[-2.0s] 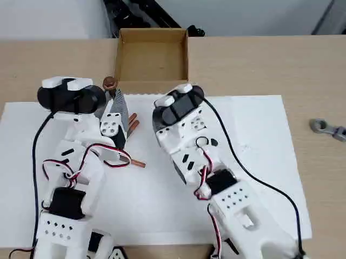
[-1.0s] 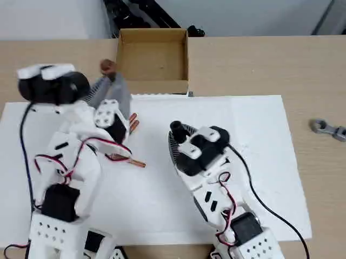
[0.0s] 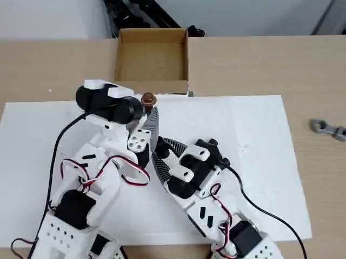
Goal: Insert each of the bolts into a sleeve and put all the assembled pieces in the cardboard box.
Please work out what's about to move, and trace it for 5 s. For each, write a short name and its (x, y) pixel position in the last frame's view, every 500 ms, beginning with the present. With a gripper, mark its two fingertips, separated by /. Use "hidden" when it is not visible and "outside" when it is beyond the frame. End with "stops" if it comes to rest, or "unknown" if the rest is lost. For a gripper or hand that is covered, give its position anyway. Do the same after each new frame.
copper-colored bolt: (151, 114) (151, 119) (150, 123) (149, 127) (149, 126) (154, 130) (159, 146) (167, 144) hidden hidden hidden
left gripper: (146, 109)/(156, 107) (144, 113)/(155, 111) (142, 117)/(154, 114) (141, 121)/(152, 118) (141, 120)/(152, 118) (145, 124)/(157, 122) (136, 130)/(165, 138) (108, 128)/(134, 132) (63, 140)/(77, 138) (68, 144)/(74, 143) (68, 143)/(75, 142)
right gripper: (153, 151)/(164, 139) (153, 151)/(164, 140) (153, 152)/(163, 140) (152, 153)/(163, 140) (152, 153)/(163, 141) (154, 152)/(164, 140) (154, 153)/(165, 141) (159, 143)/(171, 134) (167, 107)/(178, 101) (170, 73)/(181, 69) (171, 65)/(182, 62)

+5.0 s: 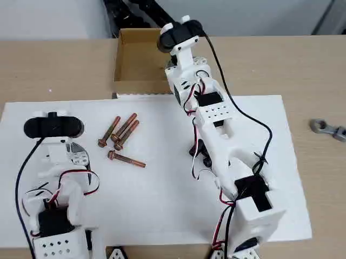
left gripper: (68, 143)/(75, 142) (68, 143)/(74, 142) (68, 143)/(74, 142) (68, 143)/(74, 142) (68, 145)/(74, 145) (68, 148)/(82, 147) (96, 145)/(110, 148) (110, 142)/(112, 160) (115, 149)/(117, 166) (117, 152)/(119, 164) (120, 155)/(121, 162)
right gripper: (171, 65)/(182, 62) (172, 67)/(187, 65) (178, 75)/(197, 73) (188, 89)/(206, 84) (201, 129)/(217, 125) (203, 139)/(216, 136) (201, 142)/(213, 139) stops

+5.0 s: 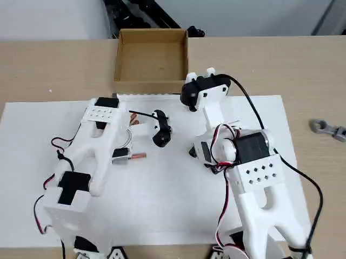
copper-colored bolt: (127, 157) (119, 155) (120, 182) (120, 181) (120, 181) (120, 181) (120, 181) (120, 181) (120, 182) (120, 185) (119, 187)
left gripper: (120, 155)/(121, 162) (111, 153)/(112, 160) (110, 178)/(109, 185) (112, 178)/(111, 185) (114, 171)/(114, 188) (108, 159)/(119, 167) (109, 169)/(124, 167) (99, 175)/(120, 166) (99, 182)/(125, 167) (105, 187)/(120, 179) (109, 187)/(119, 181)

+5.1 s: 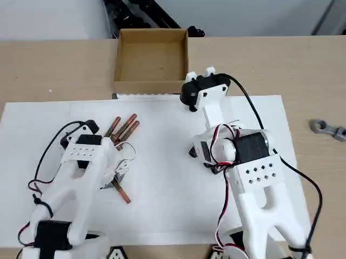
copper-colored bolt: (118, 187) (105, 172) (85, 163) (66, 154) (58, 152) (58, 152) (58, 152) (58, 152) (58, 152) (58, 152) (57, 141)
black sleeve: (197, 148) (197, 148) (197, 148) (197, 148) hidden hidden hidden hidden hidden (192, 133) (202, 135)
left gripper: (110, 186)/(118, 181) (98, 167)/(108, 167) (80, 160)/(89, 159) (62, 152)/(70, 151) (56, 150)/(63, 149) (56, 150)/(63, 149) (56, 150)/(63, 149) (55, 150)/(63, 149) (55, 150)/(63, 149) (55, 150)/(63, 149) (53, 136)/(61, 135)
right gripper: (201, 142)/(213, 139) (201, 142)/(213, 139) (200, 144)/(212, 142) (198, 146)/(212, 145) (194, 145)/(210, 148) (188, 143)/(205, 149) (188, 145)/(204, 153) (190, 146)/(204, 153) (192, 146)/(203, 152) (190, 140)/(201, 141) (196, 139)/(208, 136)

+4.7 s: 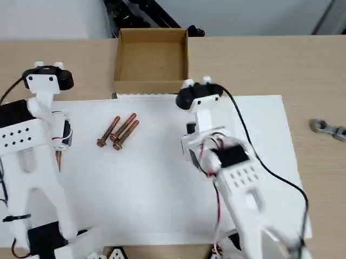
copper-colored bolt: (58, 152) (56, 134) (94, 117) (102, 103) (92, 106) (95, 102) (105, 105) (120, 108) (127, 106) (130, 104) (135, 105)
black sleeve: (192, 133) (208, 137) (195, 132) (189, 122) hidden (128, 128) (139, 135) (147, 138) (147, 134) (144, 135) (144, 137)
left gripper: (55, 150)/(63, 149) (52, 127)/(60, 126) (89, 107)/(98, 107) (96, 93)/(108, 92) (84, 96)/(96, 94) (84, 93)/(98, 89) (94, 97)/(108, 91) (109, 101)/(122, 95) (115, 100)/(128, 94) (118, 98)/(131, 93) (125, 97)/(137, 94)
right gripper: (188, 137)/(200, 134) (201, 141)/(214, 137) (189, 137)/(202, 130) (182, 128)/(195, 120) (167, 117)/(179, 110) (137, 131)/(148, 122) (136, 144)/(147, 133) (142, 146)/(154, 136) (141, 141)/(153, 132) (138, 143)/(150, 133) (138, 145)/(150, 135)

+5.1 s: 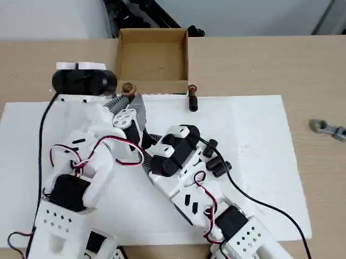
copper-colored bolt: (136, 106) (134, 107) (133, 107) (131, 108) (131, 109) (133, 111) (136, 115) (141, 131) (155, 112) (164, 77) hidden
black sleeve: (144, 138) (145, 138) (145, 137) (145, 137) (144, 137) (144, 138) (145, 138) (146, 137) (157, 114) hidden hidden
left gripper: (126, 97)/(139, 94) (125, 97)/(137, 95) (123, 98)/(136, 96) (122, 100)/(134, 97) (121, 101)/(134, 97) (124, 103)/(138, 100) (125, 106)/(146, 104) (123, 106)/(147, 106) (85, 108)/(98, 107) (69, 116)/(76, 116) (77, 133)/(85, 133)
right gripper: (138, 145)/(150, 135) (139, 146)/(151, 135) (139, 146)/(151, 135) (139, 145)/(150, 135) (138, 145)/(150, 135) (138, 146)/(150, 135) (138, 145)/(150, 135) (140, 144)/(152, 133) (151, 118)/(163, 110) (158, 79)/(169, 73) (159, 58)/(171, 54)

